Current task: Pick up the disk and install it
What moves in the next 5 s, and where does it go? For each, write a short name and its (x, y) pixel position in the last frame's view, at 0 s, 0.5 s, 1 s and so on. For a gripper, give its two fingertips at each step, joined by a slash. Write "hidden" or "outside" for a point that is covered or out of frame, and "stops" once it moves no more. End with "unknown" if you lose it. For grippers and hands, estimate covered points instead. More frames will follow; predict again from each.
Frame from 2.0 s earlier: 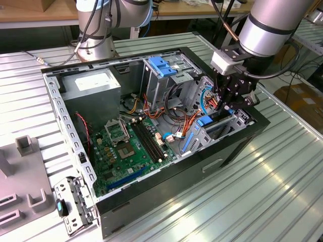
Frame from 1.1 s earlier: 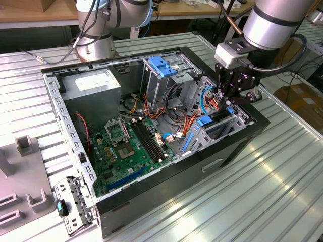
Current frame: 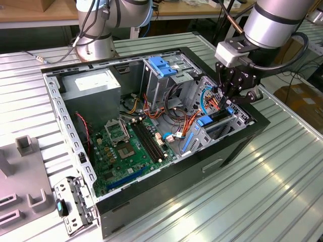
gripper: (224, 105)/(224, 105) (224, 105)/(224, 105) (224, 104)/(224, 104) (225, 100)/(225, 100) (225, 99)/(225, 99) (225, 98)/(225, 98) (225, 94)/(225, 94) (222, 90)/(222, 90) (219, 87)/(219, 87) (218, 84)/(218, 84) (218, 83)/(218, 83)

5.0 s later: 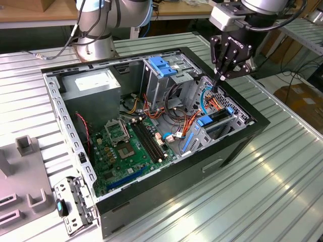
gripper: (218, 83)/(218, 83) (216, 83)/(219, 86) (216, 85)/(219, 89) (216, 88)/(220, 91) (218, 90)/(218, 90) (217, 91)/(219, 92) (217, 92)/(219, 94) (216, 92)/(220, 95) (217, 93)/(218, 95) (219, 97)/(221, 99) (221, 101)/(223, 102)

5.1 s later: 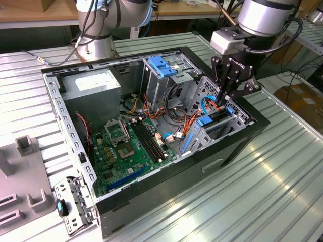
gripper: (221, 101)/(223, 102) (221, 101)/(223, 103) (221, 101)/(223, 103) (222, 104)/(224, 106) (221, 105)/(222, 106) (221, 106)/(223, 107) stops

